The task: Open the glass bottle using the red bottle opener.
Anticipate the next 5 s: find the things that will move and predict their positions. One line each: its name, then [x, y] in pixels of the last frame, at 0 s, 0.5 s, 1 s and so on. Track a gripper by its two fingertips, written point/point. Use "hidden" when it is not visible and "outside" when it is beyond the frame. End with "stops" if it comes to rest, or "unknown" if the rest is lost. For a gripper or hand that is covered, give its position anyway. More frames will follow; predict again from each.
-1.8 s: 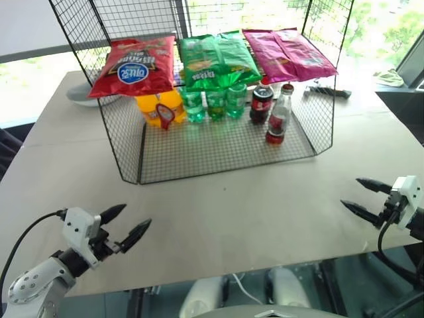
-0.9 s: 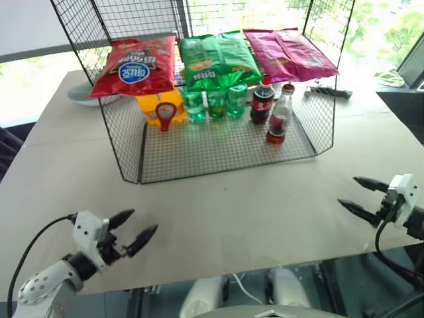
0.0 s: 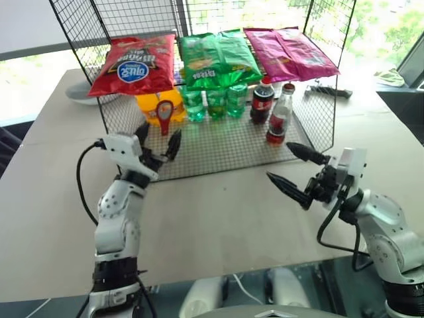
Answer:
red bottle opener: [164, 116] [162, 117] [165, 118] [186, 127] [209, 139] [234, 153] [238, 153] [302, 127] [330, 112] [328, 108] [327, 106]
left gripper: [148, 121]/[180, 129] [149, 107]/[178, 111] [164, 114]/[170, 114] [187, 124]/[190, 125] [210, 136]/[213, 137] [235, 148]/[237, 150] [240, 151]/[242, 153] [240, 144]/[251, 151] [254, 126]/[272, 137] [269, 113]/[290, 124] [273, 110]/[293, 117]
right gripper: [286, 143]/[266, 173] [282, 142]/[262, 172] [283, 138]/[262, 168] [272, 143]/[252, 170] [254, 155]/[238, 175] [231, 170]/[220, 184] [234, 176]/[231, 180] [293, 146]/[289, 148] [325, 126]/[318, 127] [327, 122]/[318, 123] [327, 119]/[318, 121]

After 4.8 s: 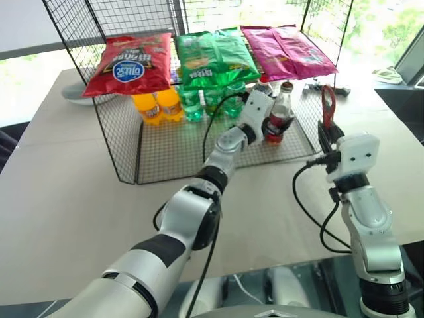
red bottle opener: [328, 106] [326, 105] [325, 105] [321, 102] [317, 100] [308, 99] [303, 97] [302, 98] [301, 99] [300, 100] [297, 101]
glass cola bottle: [279, 116] [277, 114] [276, 113] [261, 125] [246, 140] [229, 162] [229, 167] stops
red metal bottle cap: [287, 85] [284, 85] [282, 84] [266, 95] [248, 109] [226, 134] [223, 144] [226, 141] [229, 138] stops
left gripper: [274, 110]/[295, 117] [271, 109]/[291, 117] [268, 109]/[288, 116] [254, 121]/[274, 129] [240, 135]/[260, 145] [227, 151]/[243, 169] [225, 154]/[240, 176] [224, 147]/[243, 171] [224, 139]/[246, 166] [228, 137]/[252, 164] [230, 137]/[252, 158]
right gripper: [328, 119]/[319, 121] [327, 119]/[317, 121] [326, 119]/[316, 121] [322, 116]/[313, 117] [317, 113]/[308, 114] [309, 112]/[300, 113] [305, 110]/[296, 111] [305, 110]/[295, 112] [304, 111]/[295, 112] [303, 111]/[294, 113] [301, 112]/[292, 114]

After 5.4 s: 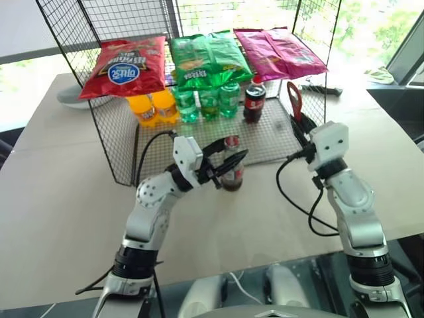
red bottle opener: [295, 101] [241, 142] [238, 141] [235, 139] [236, 136] [236, 136] [231, 136] [226, 136] [227, 135] [248, 112] [252, 110]
red metal bottle cap: [232, 140] [230, 140] [229, 140] [228, 137] [229, 136] [226, 141] [210, 168] [195, 194] hidden hidden [177, 168]
left gripper: [230, 138]/[248, 150] [229, 138]/[247, 150] [227, 138]/[246, 149] [225, 136]/[244, 147] [226, 135]/[245, 146] [227, 135]/[246, 145] [228, 135]/[249, 144] [230, 135]/[252, 144] [229, 135]/[249, 145] [229, 134]/[248, 144] [222, 140]/[248, 164]
right gripper: [299, 113]/[290, 115] [252, 142]/[250, 148] [254, 135]/[250, 140] [249, 130]/[246, 136] [250, 127]/[248, 132] [249, 124]/[248, 129] [245, 119]/[243, 125] [240, 115]/[238, 121] [241, 113]/[239, 118] [264, 99]/[261, 105] [268, 99]/[264, 105]

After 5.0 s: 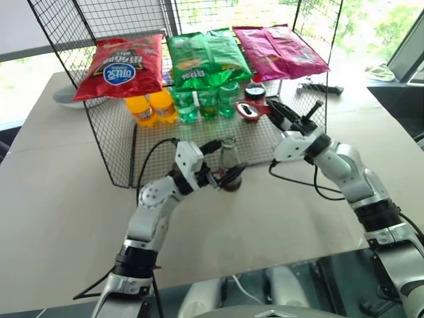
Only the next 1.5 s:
red bottle opener: [252, 110] [260, 121] [269, 134] [274, 158]
left gripper: [222, 140]/[248, 164] [213, 154]/[237, 177] [203, 170]/[224, 192] [188, 187]/[207, 210]
right gripper: [268, 99]/[264, 105] [272, 116]/[268, 122] [277, 138]/[273, 142] [277, 169]/[272, 173]

